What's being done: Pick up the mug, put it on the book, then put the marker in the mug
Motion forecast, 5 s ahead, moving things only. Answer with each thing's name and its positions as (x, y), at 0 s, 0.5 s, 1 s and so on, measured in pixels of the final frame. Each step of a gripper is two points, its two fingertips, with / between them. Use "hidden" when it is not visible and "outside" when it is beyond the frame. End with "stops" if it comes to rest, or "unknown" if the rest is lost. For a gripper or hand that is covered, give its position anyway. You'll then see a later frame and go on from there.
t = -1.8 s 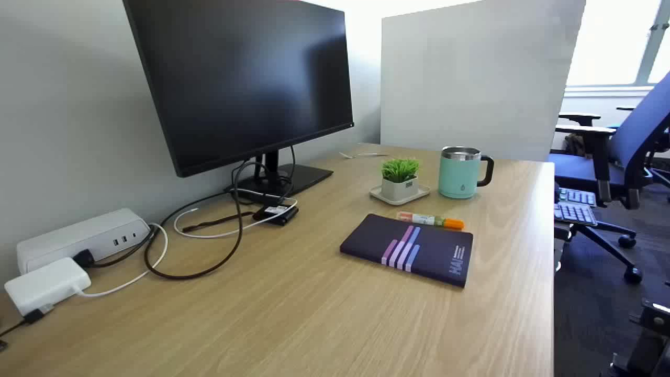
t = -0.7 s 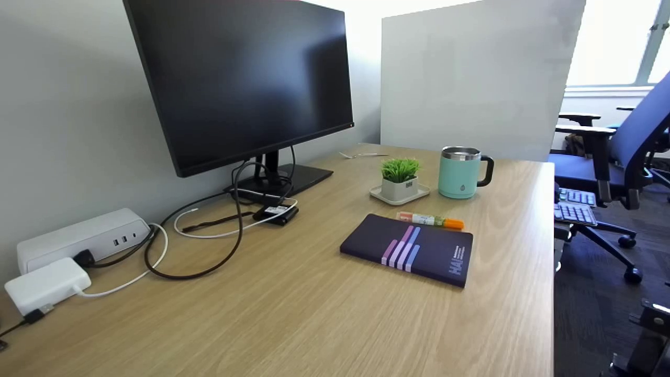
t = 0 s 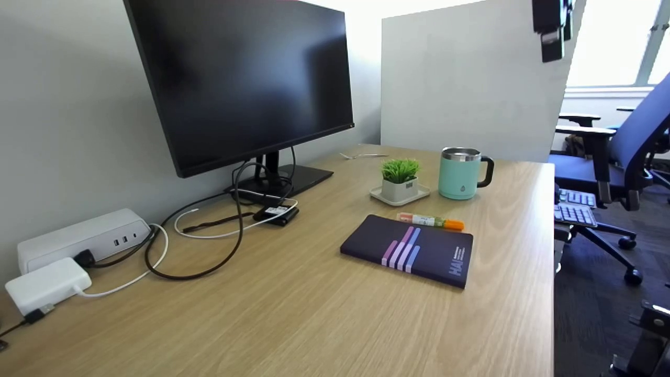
teal mug with black handle: (464, 173) (464, 173) (464, 173) (464, 173) (464, 173) (464, 173) (464, 173) (464, 177) (461, 159) (461, 140) (472, 124)
gripper: (559, 39)/(553, 57) (506, 92)/(491, 107) (470, 125)/(453, 139) (464, 137)/(444, 150) (462, 154)/(440, 164) (468, 155)/(446, 164) (463, 166)/(446, 174) (454, 175)/(448, 178) (450, 175)/(448, 176) (445, 134)/(443, 136) (463, 122)/(463, 124)

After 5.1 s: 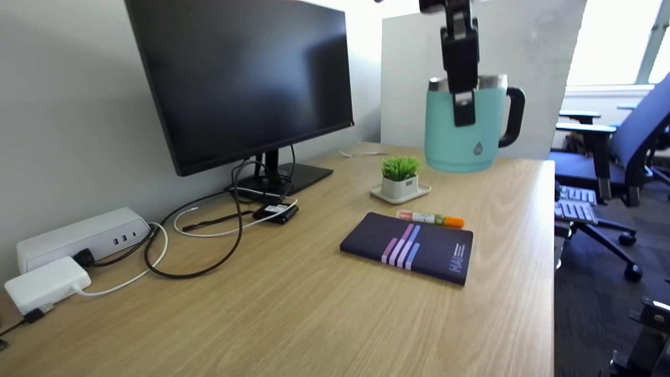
teal mug with black handle: (470, 124) (466, 133) (433, 141) (420, 167) (408, 193) (401, 208) stops
gripper: (463, 123)/(463, 124) (462, 130)/(462, 131) (414, 137)/(412, 138) (389, 165)/(387, 166) (384, 191)/(382, 193) (386, 214)/(385, 216) (390, 213)/(381, 224) (383, 145)/(364, 163) (448, 37)/(445, 44) (543, 30)/(553, 31) (552, 49)/(554, 51)

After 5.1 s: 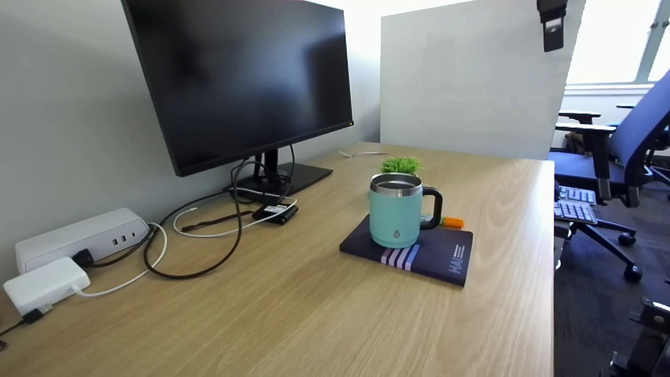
gripper: (552, 49)/(554, 51) (552, 49)/(554, 51) (552, 49)/(554, 51) (552, 49)/(554, 51) (539, 58)/(541, 61) (498, 93)/(501, 100) (484, 133)/(489, 141) (474, 161)/(478, 172) (448, 181)/(451, 193) (436, 191)/(438, 204) (437, 199)/(439, 212)

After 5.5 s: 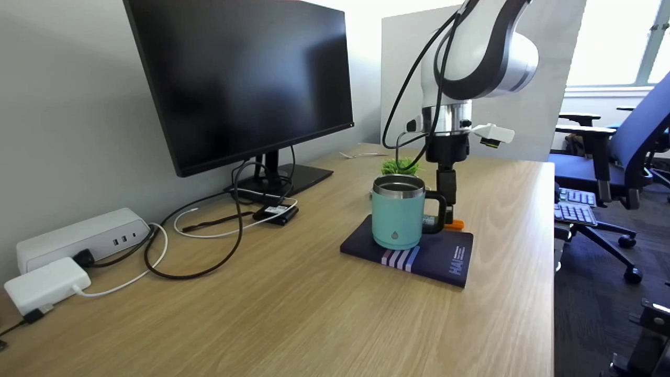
orange-capped marker: (430, 220) (430, 220) (430, 220) (431, 215) (430, 181) (430, 146) (429, 99) (420, 63) (395, 79) (385, 90) (413, 82)
gripper: (444, 209)/(447, 223) (445, 214)/(450, 228) (447, 221)/(449, 228) (448, 220)/(449, 224) (441, 191)/(441, 194) (439, 154)/(439, 157) (457, 103)/(455, 101) (439, 51)/(434, 44) (400, 70)/(390, 62) (399, 92)/(388, 85) (432, 71)/(420, 64)

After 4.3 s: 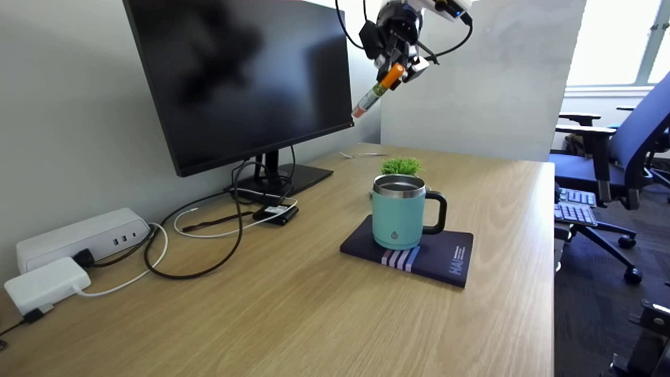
orange-capped marker: (378, 90) (401, 88) (438, 70) (452, 98) (439, 139) (434, 155) (426, 155) (421, 173) (417, 186) (402, 201) (401, 202)
gripper: (394, 89)/(384, 82) (418, 80)/(407, 74) (461, 58)/(448, 51) (482, 84)/(468, 77) (463, 131)/(450, 125) (456, 149)/(444, 144) (447, 149)/(436, 144) (445, 170)/(435, 166) (444, 179)/(433, 176) (453, 183)/(433, 178) (449, 160)/(411, 149)

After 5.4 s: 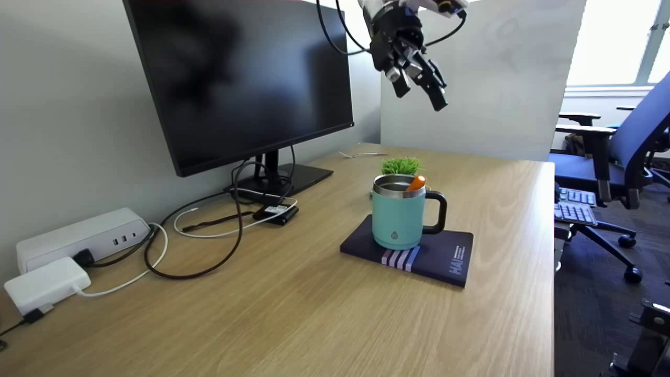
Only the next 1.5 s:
gripper: (440, 111)/(406, 98) (445, 83)/(422, 74) (493, 93)/(475, 90) (524, 99)/(510, 98)

